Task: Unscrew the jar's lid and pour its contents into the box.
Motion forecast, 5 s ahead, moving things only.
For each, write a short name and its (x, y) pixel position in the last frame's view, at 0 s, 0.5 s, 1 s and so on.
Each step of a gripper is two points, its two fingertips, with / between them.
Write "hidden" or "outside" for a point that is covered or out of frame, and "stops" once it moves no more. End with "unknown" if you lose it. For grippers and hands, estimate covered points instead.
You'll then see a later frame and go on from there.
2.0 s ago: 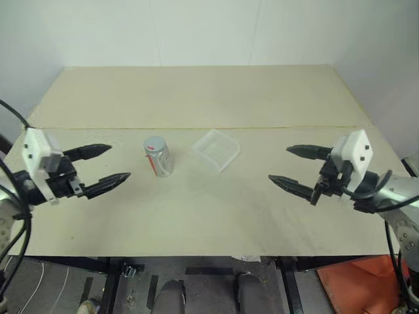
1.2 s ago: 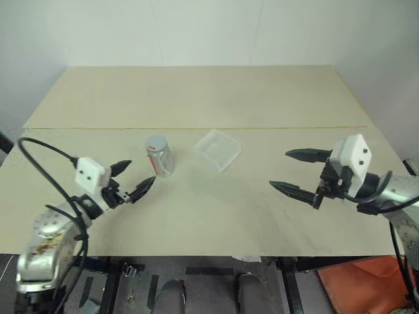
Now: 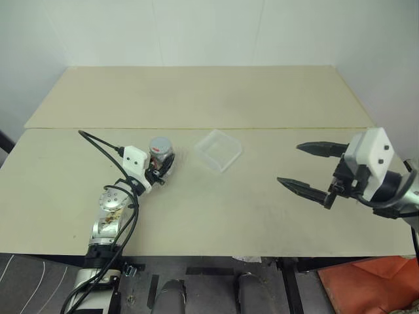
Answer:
silver jar with red stripe: (163, 159) (170, 139) (183, 141) (197, 142) (208, 144) (205, 169) (196, 149) (204, 145) (202, 143) stops
gray lid with red mark: (160, 145) (165, 120) (180, 120) (195, 120) (206, 122) (206, 150) (192, 129) (202, 124) (200, 122) stops
left gripper: (155, 150)/(175, 154) (174, 129)/(184, 138) (188, 129)/(197, 141) (203, 129)/(211, 144) (214, 130)/(221, 148) (211, 154)/(217, 179) (200, 136)/(208, 156) (209, 132)/(217, 148) (208, 132)/(215, 148) stops
right gripper: (296, 147)/(276, 178) (280, 129)/(261, 163) (252, 120)/(235, 149) (224, 112)/(209, 136) (201, 107)/(189, 127) (189, 136)/(200, 164) (219, 114)/(215, 147) (204, 104)/(187, 133) (195, 105)/(177, 132) (199, 103)/(180, 130) (202, 98)/(182, 126)

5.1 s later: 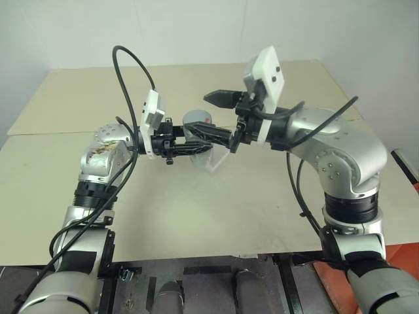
silver jar with red stripe: (200, 143) (200, 142) (197, 142) (191, 143) (197, 142) (198, 142) (193, 143) (192, 145) (193, 145) stops
gray lid with red mark: (198, 122) (197, 122) (194, 121) (189, 122) (195, 121) (196, 121) (191, 122) (189, 124) (191, 124) (191, 126) (191, 128)
left gripper: (206, 131)/(213, 147) (205, 131)/(213, 146) (203, 130)/(210, 145) (197, 131)/(204, 147) (203, 131)/(210, 147) (204, 130)/(211, 146) (199, 132)/(206, 148) (197, 133)/(205, 149) (199, 133)/(206, 150) stops
right gripper: (203, 97)/(183, 125) (199, 99)/(179, 127) (203, 103)/(184, 130) (222, 99)/(203, 123) (207, 100)/(188, 126) (195, 104)/(176, 131) (203, 107)/(185, 133) (204, 108)/(187, 137) (195, 108)/(177, 136) (188, 110)/(172, 134) (186, 113)/(174, 133)

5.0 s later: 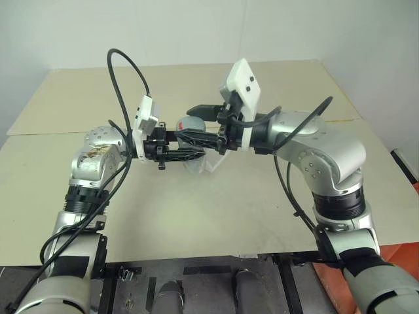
silver jar with red stripe: (193, 148) (186, 140) (178, 131) (169, 121) (206, 106) (217, 108) (192, 99) (178, 105) (202, 99) (209, 113) (187, 114)
gray lid with red mark: (191, 128) (215, 143) (245, 162) (275, 182) (284, 185) (285, 186) (282, 184) stops
left gripper: (199, 136)/(206, 153) (189, 129)/(199, 144) (177, 121)/(190, 134) (165, 113)/(181, 123) (205, 111)/(220, 104) (217, 107)/(229, 110) (187, 88)/(203, 103) (171, 94)/(188, 106) (200, 90)/(213, 102) (209, 113)/(222, 114) (182, 110)/(199, 113)
right gripper: (186, 113)/(174, 133) (213, 122)/(198, 141) (247, 135)/(229, 153) (280, 147)/(260, 165) (259, 145)/(244, 167) (258, 143)/(241, 165) (259, 145)/(242, 167) (258, 143)/(241, 165) (257, 136)/(240, 158) (258, 132)/(240, 154) (262, 133)/(244, 155)

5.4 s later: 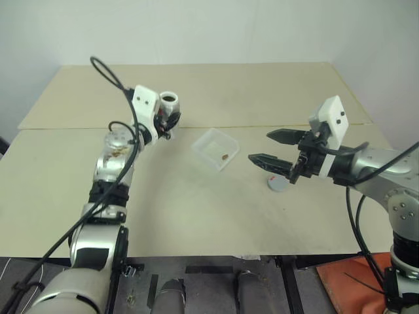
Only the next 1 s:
silver jar with red stripe: (170, 114) (169, 134) (169, 147)
left gripper: (161, 108)/(181, 113) (159, 130)/(180, 138) (157, 145)/(179, 156)

